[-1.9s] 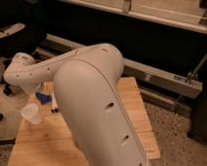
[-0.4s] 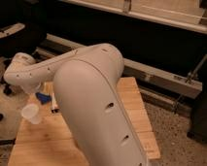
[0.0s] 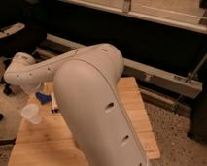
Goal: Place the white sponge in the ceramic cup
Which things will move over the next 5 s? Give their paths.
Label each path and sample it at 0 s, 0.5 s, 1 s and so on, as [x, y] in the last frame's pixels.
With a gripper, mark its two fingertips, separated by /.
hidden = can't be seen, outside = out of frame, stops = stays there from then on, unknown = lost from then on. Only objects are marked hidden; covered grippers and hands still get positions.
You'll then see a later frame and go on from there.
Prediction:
robot's right gripper: [31, 93]/[50, 92] [31, 93]/[50, 92] [31, 93]/[50, 92] [30, 91]/[49, 90] [29, 79]/[47, 73] [29, 76]/[43, 66] [29, 81]/[41, 71] [32, 88]/[45, 79] [32, 93]/[44, 83] [34, 95]/[45, 85] [35, 96]/[46, 87]

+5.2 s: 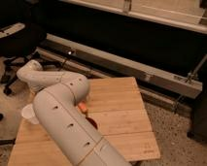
blue sponge: [43, 96] [43, 96] [43, 96] [43, 96] [43, 96] [43, 95] [41, 90] [41, 88] [41, 90] [34, 93] [29, 96]
robot's right gripper: [35, 97]/[46, 87] [33, 95]/[45, 86] [34, 95]/[45, 86] [34, 96]/[45, 87] [34, 97]/[45, 87] [37, 93]/[43, 89] [36, 85]/[37, 84] [35, 81]/[36, 80] [35, 82]/[36, 81] [28, 84]/[29, 83] [22, 87]/[23, 86]

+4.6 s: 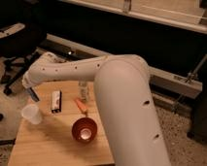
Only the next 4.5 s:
blue sponge: [32, 94] [29, 96] [25, 98] [23, 99] [22, 101] [21, 102] [24, 103] [26, 104] [28, 108] [30, 113]
robot's right gripper: [26, 85]/[27, 84] [22, 88]/[23, 87] [20, 89]/[22, 88] [19, 93]/[20, 92] [18, 95]/[19, 94] [18, 96]/[19, 95] [20, 97]/[21, 96] [18, 103]/[25, 94] [15, 108]/[30, 90] [15, 107]/[30, 89]

